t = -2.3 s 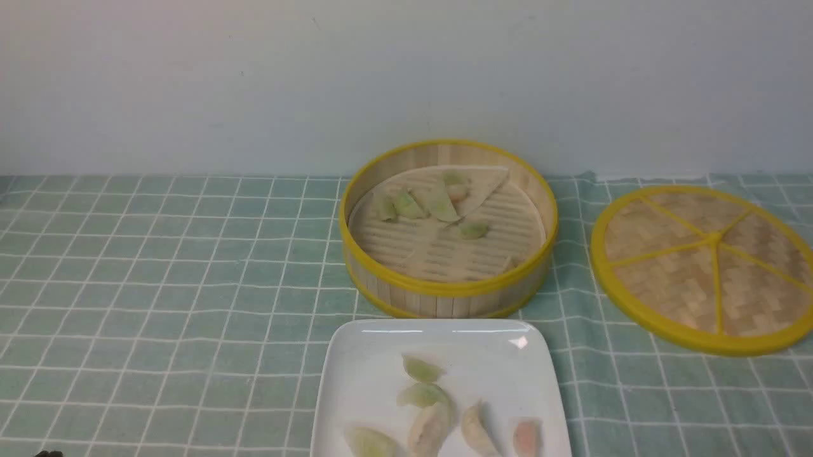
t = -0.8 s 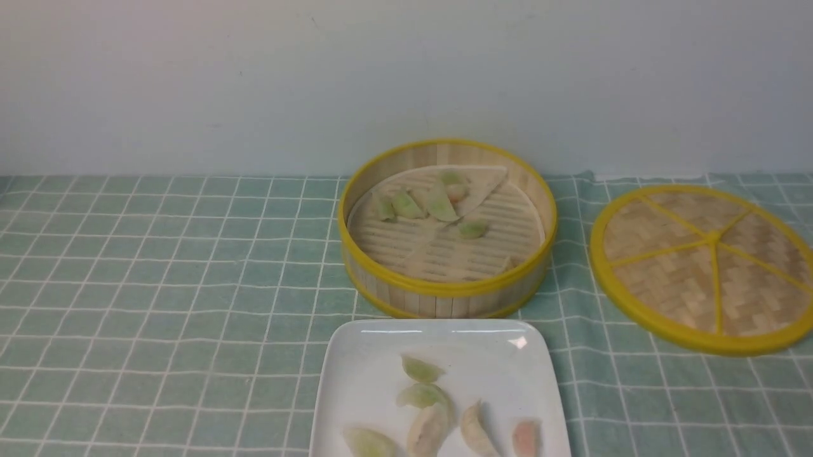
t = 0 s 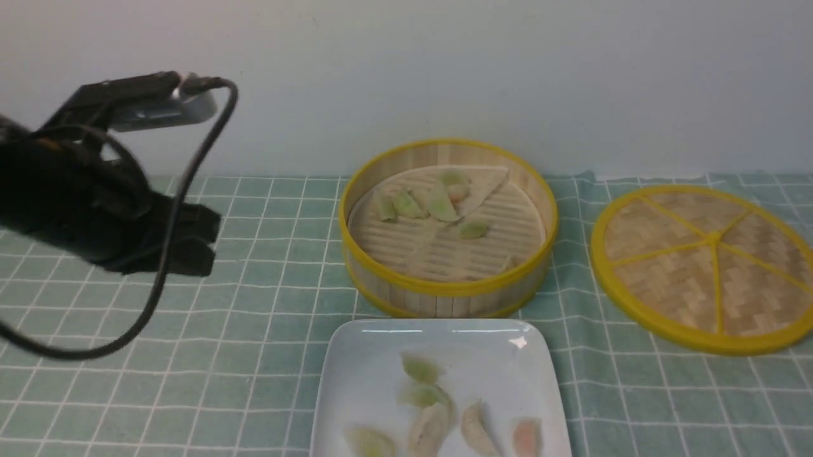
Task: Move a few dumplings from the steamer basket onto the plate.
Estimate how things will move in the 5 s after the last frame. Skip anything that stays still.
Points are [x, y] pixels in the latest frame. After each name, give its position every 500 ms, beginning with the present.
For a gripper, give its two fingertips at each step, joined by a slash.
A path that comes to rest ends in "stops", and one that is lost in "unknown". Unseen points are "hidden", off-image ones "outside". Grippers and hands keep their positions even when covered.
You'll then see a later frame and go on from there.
green dumpling: [385, 207] [385, 207] hidden hidden hidden hidden [403, 137] [384, 292] [373, 399] stops
robot's left gripper: [203, 267]/[203, 267] [351, 171]/[359, 174] [371, 194]/[400, 211] [383, 190]/[409, 210] [369, 212]/[387, 222] [375, 214]/[384, 219] [410, 122]/[422, 127] [367, 378]/[380, 383] [365, 375]/[401, 391] [308, 273]/[308, 273] [157, 371]/[157, 371]
robot's right gripper: outside [776, 377]/[776, 377] [776, 375]/[776, 375] [783, 381]/[783, 381] [784, 385]/[784, 385] [784, 386]/[784, 386] [785, 388]/[785, 388] [787, 390]/[787, 390] [775, 376]/[775, 376] [606, 209]/[609, 207] [465, 193]/[496, 172]

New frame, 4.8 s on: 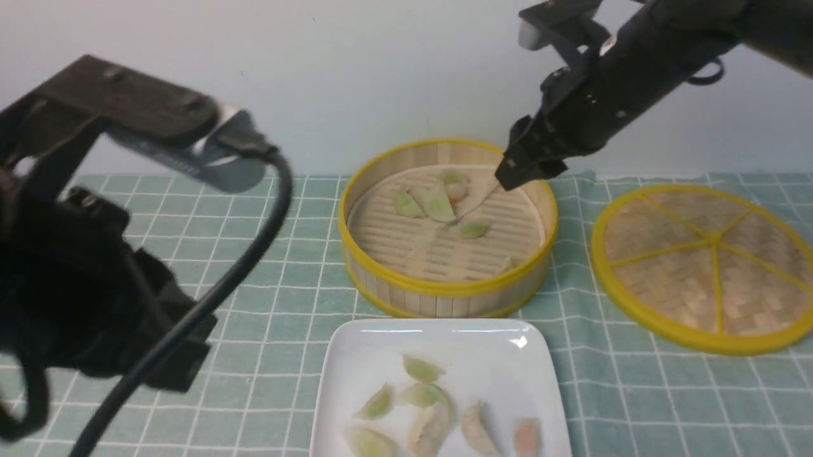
green dumpling: [474, 228] [477, 230] [494, 224] [520, 193] [494, 291] [459, 378] [463, 374] stops
robot's left gripper: [203, 329]/[203, 329] [131, 387]/[131, 387] [120, 383]/[120, 383] [120, 383]/[120, 383] [133, 392]/[133, 392] [134, 391]/[134, 391] [153, 352]/[153, 352] [174, 304]/[174, 304] [60, 324]/[60, 324] [19, 366]/[19, 366] [28, 410]/[28, 410]
robot's right gripper: [504, 180]/[527, 166] [448, 232]/[478, 209] [474, 227]/[478, 224] [488, 161]/[494, 157] [486, 330]/[492, 327] [456, 328]/[488, 314] [694, 121]/[694, 121] outside outside stops

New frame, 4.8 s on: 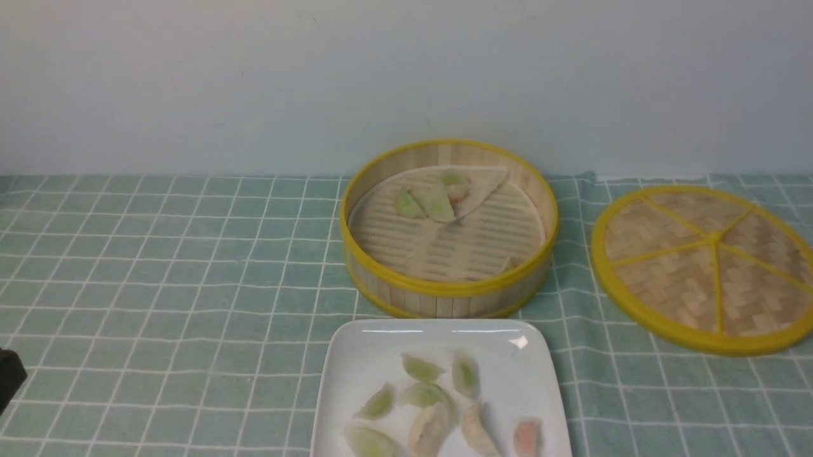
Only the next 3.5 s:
robot's left gripper: [21, 366]/[21, 366] outside outside stops

